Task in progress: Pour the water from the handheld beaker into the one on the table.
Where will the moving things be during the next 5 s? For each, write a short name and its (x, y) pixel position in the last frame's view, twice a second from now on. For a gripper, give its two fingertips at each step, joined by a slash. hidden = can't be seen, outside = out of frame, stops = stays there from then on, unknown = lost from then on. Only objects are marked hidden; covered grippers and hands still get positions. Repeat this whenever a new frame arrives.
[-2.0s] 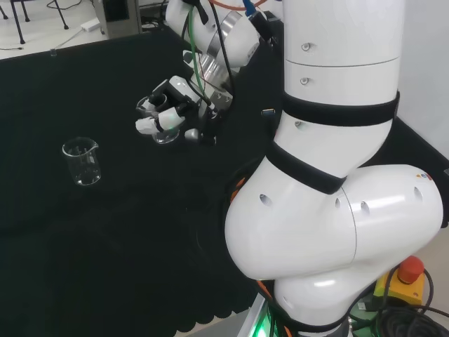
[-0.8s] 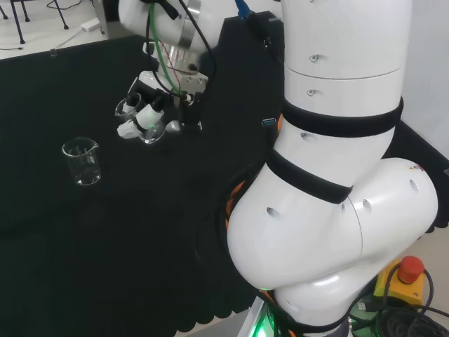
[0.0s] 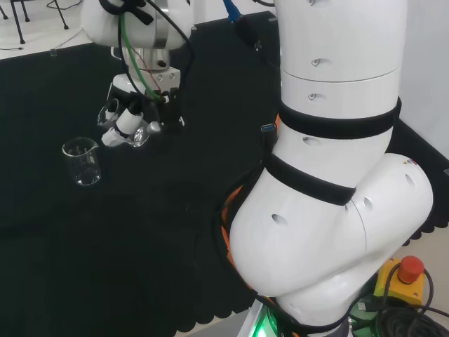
clear glass beaker: (123, 124) (114, 127) (106, 124) (102, 129) (104, 128) (107, 126) (106, 127) (105, 127) (103, 126) stops
robot gripper: (107, 140)/(109, 115) (100, 146)/(102, 120) (93, 145)/(93, 119) (91, 151)/(91, 124) (93, 151)/(93, 124) (98, 148)/(97, 121) (98, 150)/(97, 123) stops

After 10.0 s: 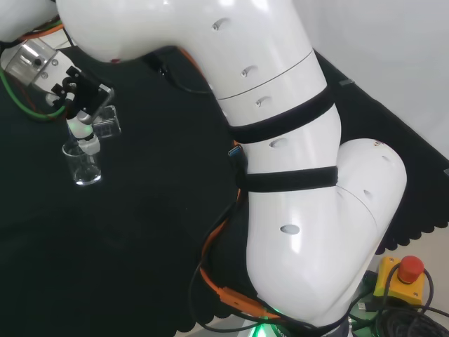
clear glass beaker: (94, 125) (99, 120) (106, 116) (119, 110) (127, 113) (135, 116) (142, 119) (149, 124) stops
robot gripper: (91, 151)/(89, 124) (91, 145)/(91, 117) (95, 138)/(95, 111) (105, 128)/(107, 103) (111, 127)/(114, 104) (117, 127)/(121, 105) (122, 127)/(128, 106) (128, 130)/(135, 110) (133, 131)/(140, 111) stops

